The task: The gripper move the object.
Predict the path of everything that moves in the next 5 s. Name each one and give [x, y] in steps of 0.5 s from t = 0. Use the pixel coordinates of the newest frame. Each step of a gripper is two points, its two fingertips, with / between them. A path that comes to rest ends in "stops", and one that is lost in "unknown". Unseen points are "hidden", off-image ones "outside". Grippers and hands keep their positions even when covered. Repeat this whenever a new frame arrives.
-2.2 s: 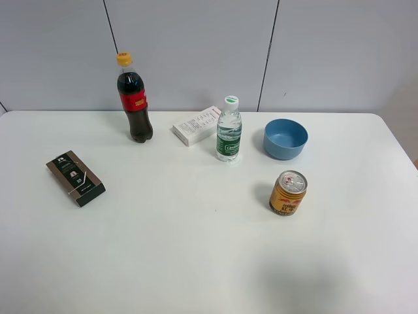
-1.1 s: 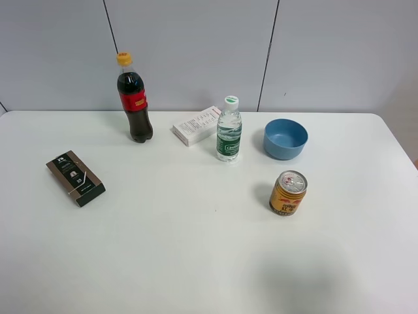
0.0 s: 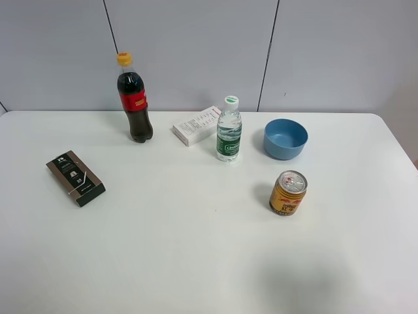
black robot gripper: outside outside outside [61, 114]/[33, 105] [93, 109]/[70, 103] [124, 104]/[106, 102] [144, 101]/[122, 99] [154, 101]/[128, 98] [155, 99]/[128, 96] [155, 98]/[128, 95] [153, 91]/[127, 88]

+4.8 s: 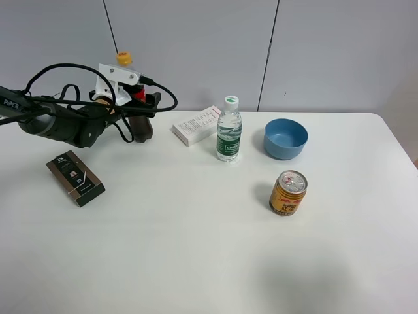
cola bottle with yellow cap: [134, 101] [130, 83] [125, 65] [147, 50] [203, 38] [252, 43] [284, 37] [299, 45] [302, 63] [296, 73] [290, 82]
black robot gripper: [155, 98]/[129, 96] [150, 80]/[124, 77] [145, 62]/[118, 58] [170, 48]/[139, 43] [232, 39]/[195, 35] [283, 47]/[242, 39] [314, 37]/[274, 30] [324, 47]/[289, 37] [325, 68]/[291, 57] [318, 77]/[285, 67] [312, 86]/[279, 77]

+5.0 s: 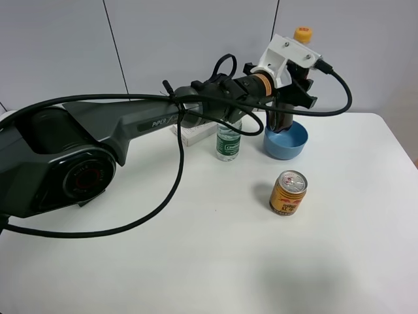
cola bottle with yellow cap: [290, 82] [289, 85] [300, 86] [296, 102] [290, 106] [287, 108] stops
black robot gripper: [312, 86]/[279, 77] [310, 89]/[278, 79] [321, 94]/[288, 81] [316, 107]/[285, 96] [308, 111]/[278, 100] [309, 110]/[275, 98] [316, 104]/[273, 91] [319, 98]/[274, 85] [324, 43]/[306, 27] outside outside

